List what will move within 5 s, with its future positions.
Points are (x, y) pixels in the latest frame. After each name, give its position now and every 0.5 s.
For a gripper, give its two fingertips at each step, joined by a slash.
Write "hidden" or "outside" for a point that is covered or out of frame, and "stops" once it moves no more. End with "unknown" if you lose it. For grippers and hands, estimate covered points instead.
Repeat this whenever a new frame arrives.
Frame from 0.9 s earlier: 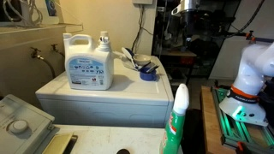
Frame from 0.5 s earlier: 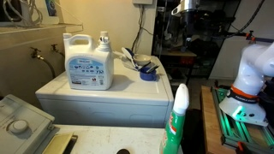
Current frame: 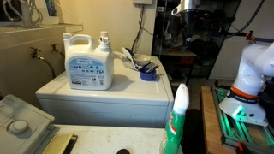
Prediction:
beige bowl: (142, 60) (142, 60) (142, 60) (142, 60) (142, 60) (142, 60) (141, 60) (140, 58) (140, 55) (138, 53) (137, 58)
gripper: (184, 47)/(187, 47) (175, 45)/(173, 46) (165, 48)/(158, 49) (156, 57)/(148, 57) (154, 56)/(145, 55) (154, 59)/(145, 56) (150, 63)/(146, 62) (148, 60)/(147, 60) (146, 58)/(145, 58) (146, 55)/(145, 55) (140, 59)/(140, 59)

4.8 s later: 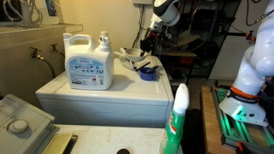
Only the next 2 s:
beige bowl: (136, 55) (138, 64) (140, 67) (137, 71) (132, 74)
gripper: (142, 58)/(142, 57) (142, 65)/(142, 64) (144, 69)/(144, 69) (138, 68)/(138, 68) (132, 73)/(132, 73)

